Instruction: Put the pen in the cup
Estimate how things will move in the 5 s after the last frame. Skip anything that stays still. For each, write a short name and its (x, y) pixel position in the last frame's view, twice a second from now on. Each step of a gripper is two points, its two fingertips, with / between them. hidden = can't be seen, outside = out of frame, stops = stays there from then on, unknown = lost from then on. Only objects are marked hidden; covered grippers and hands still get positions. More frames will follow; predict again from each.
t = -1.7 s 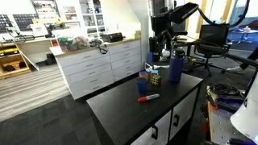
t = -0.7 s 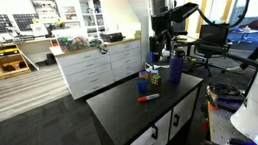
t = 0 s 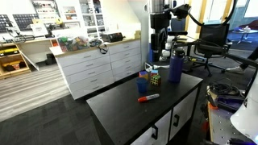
gripper: (162, 49)/(157, 57) (158, 52)/(159, 58) (155, 54)/(160, 59) (152, 56)/(160, 61) (151, 59)/(160, 63) (151, 59)/(160, 63) (151, 59)/(160, 63) (151, 60)/(161, 64) (152, 64)/(163, 68) (146, 66)/(153, 72) (143, 73)/(149, 81)

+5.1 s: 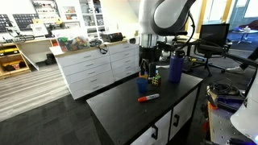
gripper: (142, 75)/(149, 82) (143, 82)/(149, 89) (143, 85)/(151, 92) (141, 86)/(149, 94) (141, 87)/(149, 95) (141, 87)/(149, 95) (140, 88)/(147, 96) (139, 91)/(146, 99) (139, 93)/(146, 100) (139, 94)/(146, 102) (140, 96)/(147, 103)

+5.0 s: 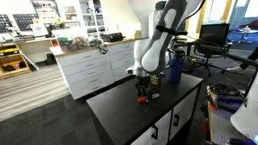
marker pen with orange-red cap: (148, 98) (148, 98) (148, 97) (146, 96) (144, 95) (140, 92) (136, 88) (132, 82) (129, 77) (127, 72) (126, 68)
gripper: (140, 96)/(147, 103) (140, 98)/(145, 103) (140, 99)/(142, 101) (140, 99)/(142, 101) (137, 97)/(139, 99) (132, 93)/(133, 95) (129, 89)/(130, 91) (123, 82)/(124, 84) (119, 74)/(119, 76) (118, 68)/(118, 69) (118, 64)/(118, 65)

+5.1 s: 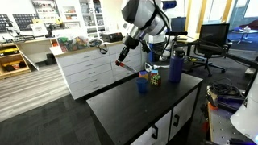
marker pen with orange-red cap: (126, 67) (128, 65) (131, 63) (132, 65) (133, 66) (134, 66) (134, 65) (135, 62) (137, 59) stops
gripper: (118, 63)/(118, 65) (120, 61)/(120, 62) (124, 59)/(124, 60) (126, 59)/(125, 60) (127, 61)/(127, 62) (128, 61)/(127, 62) (129, 58)/(128, 59) (130, 58)/(129, 59) (133, 53)/(132, 54) (135, 50)/(134, 51) (134, 52)/(133, 53)

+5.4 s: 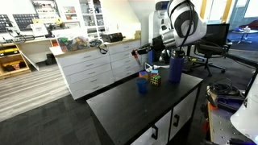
marker pen with orange-red cap: (137, 59) (138, 62) (138, 64) (138, 66) (138, 68) (139, 71) (140, 74) (142, 79) (142, 82) stops
gripper: (134, 53)/(133, 54) (135, 55)/(134, 56) (135, 57)/(134, 58) (134, 59)/(133, 60) (134, 61)/(134, 62) (136, 63)/(135, 64) (136, 67)/(135, 68) (140, 67)/(139, 69) (141, 67)/(138, 72) stops

